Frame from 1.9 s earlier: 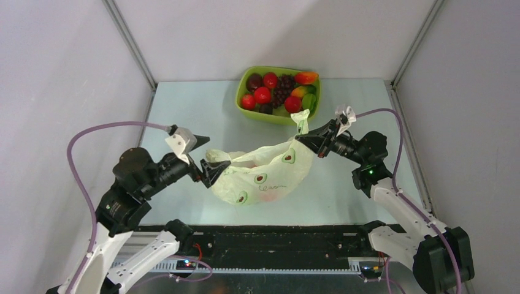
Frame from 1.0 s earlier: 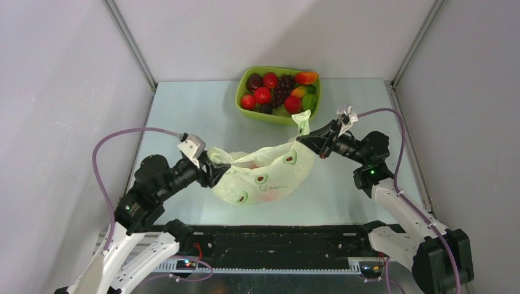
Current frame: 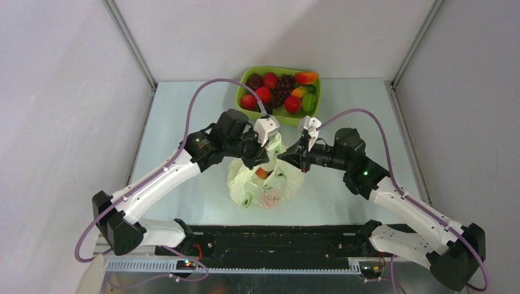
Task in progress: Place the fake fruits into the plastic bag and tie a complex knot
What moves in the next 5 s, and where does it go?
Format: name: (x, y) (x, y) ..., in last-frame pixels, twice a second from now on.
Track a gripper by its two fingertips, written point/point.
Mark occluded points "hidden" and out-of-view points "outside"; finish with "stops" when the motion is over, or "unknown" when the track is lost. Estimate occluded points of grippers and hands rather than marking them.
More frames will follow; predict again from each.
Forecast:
robot's left gripper: (269, 160)/(269, 160) (250, 146)/(264, 167) (240, 140)/(256, 162) (261, 145)/(266, 152) (268, 148)/(268, 148) (269, 147)/(269, 147) (268, 147)/(268, 147) (264, 144)/(264, 144) (262, 145)/(262, 145) (260, 151)/(261, 151) (263, 152)/(265, 153)
robot's right gripper: (277, 155)/(277, 155) (272, 155)/(272, 155) (269, 156)/(269, 156) (270, 159)/(270, 159) (279, 156)/(290, 140) (285, 133)/(296, 126) (281, 130)/(284, 129) (273, 144)/(273, 144) (262, 163)/(262, 163) (258, 166)/(258, 166) (257, 167)/(257, 167)

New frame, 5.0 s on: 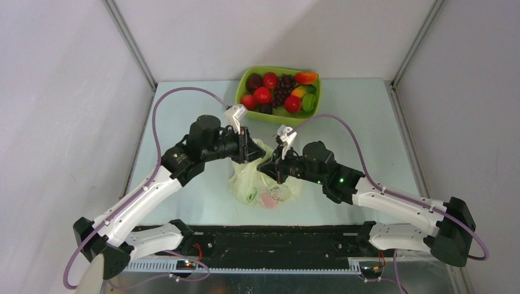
robot's left gripper: (263, 152)/(265, 153) (265, 153)/(269, 154) (268, 155)/(268, 155) (265, 154)/(265, 154) (265, 152)/(265, 152) (266, 155)/(266, 155) (266, 147)/(266, 147) (270, 154)/(270, 154) (269, 157)/(269, 157) (269, 161)/(269, 161) (270, 164)/(270, 164)
robot's right gripper: (257, 167)/(257, 167) (257, 168)/(257, 168) (258, 173)/(263, 166) (273, 178)/(285, 157) (269, 174)/(284, 155) (287, 149)/(287, 149) (290, 159)/(307, 149) (292, 156)/(302, 160) (268, 160)/(275, 172) (266, 155)/(274, 171) (266, 154)/(272, 167)

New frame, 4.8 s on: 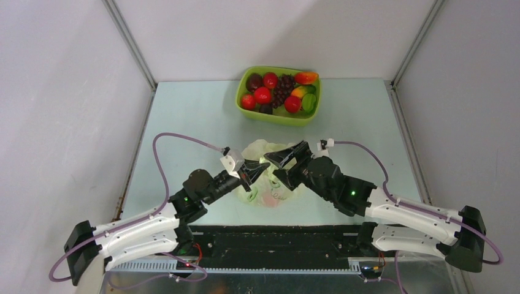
pale green plastic bag: (269, 173) (270, 173) (271, 172) (272, 169) (285, 149) (287, 169) (287, 184) (289, 185) (291, 187) stops
robot's left gripper: (270, 163)/(270, 163) (271, 167)/(271, 167) (270, 169)/(270, 169) (244, 151)/(263, 170) (237, 142)/(257, 162) (249, 149)/(265, 170) (266, 159)/(276, 178) (280, 176)/(280, 176) (288, 181)/(288, 181) (294, 178)/(294, 178) (301, 183)/(301, 183)
robot's right gripper: (266, 155)/(273, 170) (266, 152)/(270, 162) (266, 154)/(267, 156) (274, 149)/(274, 149) (283, 126)/(283, 126) (286, 151)/(286, 151) (288, 163)/(288, 163) (289, 165)/(289, 165) (294, 167)/(294, 167) stops

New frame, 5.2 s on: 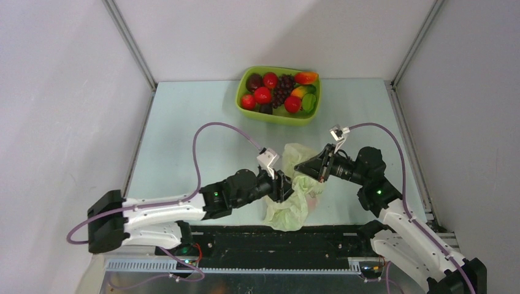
robot's left gripper: (292, 179)/(300, 186) (272, 156)/(287, 169) (285, 164)/(294, 170) (291, 172)/(299, 177) (294, 177)/(298, 179) (290, 175)/(292, 176) (288, 172)/(290, 173) stops
robot's right gripper: (295, 166)/(295, 166) (291, 173)/(291, 173) (291, 175)/(291, 175) (291, 176)/(291, 176) (291, 177)/(291, 177) (291, 178)/(291, 178) (290, 179)/(290, 179) (290, 179)/(290, 179) (294, 187)/(294, 176) (305, 192)/(310, 181) (308, 199)/(315, 190)

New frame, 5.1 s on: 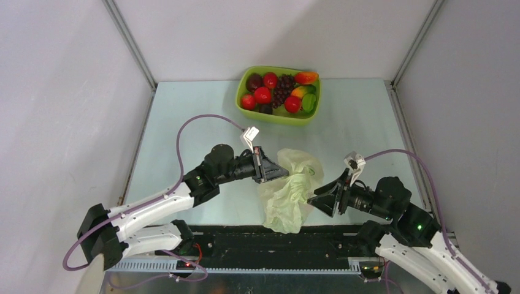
pale green plastic bag: (290, 189) (290, 189) (290, 189) (289, 187) (290, 183) (290, 181) (291, 184) (291, 184) (291, 182) (290, 176) (286, 167)
robot's left gripper: (288, 172)/(288, 172) (288, 172)/(288, 172) (288, 172)/(288, 172) (277, 160)/(277, 160) (266, 145)/(266, 145) (251, 162)/(251, 162) (244, 165)/(260, 160) (252, 171)/(264, 163) (260, 166)/(260, 166) (253, 152)/(253, 152) (246, 155)/(246, 155)
robot's right gripper: (307, 199)/(313, 191) (301, 197)/(309, 189) (296, 197)/(305, 190) (306, 184)/(306, 184) (315, 168)/(315, 168) (324, 184)/(324, 184) (321, 181)/(321, 181) (321, 181)/(321, 181) (322, 179)/(322, 179) (331, 153)/(331, 153) (333, 150)/(333, 150)

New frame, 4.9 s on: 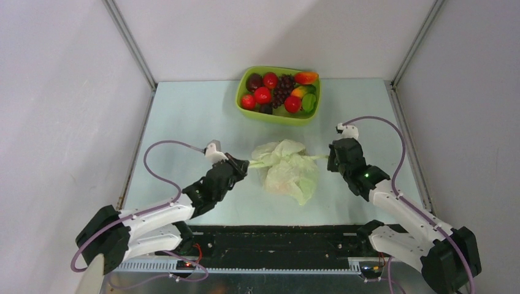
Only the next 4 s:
pale green plastic bag: (287, 169) (283, 159) (282, 161) (281, 165) stops
robot's left gripper: (246, 161)/(246, 161) (241, 158)/(241, 158) (237, 157)/(237, 157) (236, 161)/(236, 161) (219, 157)/(238, 153) (209, 149)/(232, 147) (186, 136)/(210, 131) (157, 126)/(184, 121) (155, 130)/(183, 125)
robot's right gripper: (332, 157)/(332, 157) (332, 147)/(332, 147) (332, 150)/(332, 150) (332, 149)/(332, 149) (331, 151)/(342, 151) (320, 146)/(341, 145) (353, 135)/(374, 142) (371, 126)/(399, 128) (369, 131)/(397, 132)

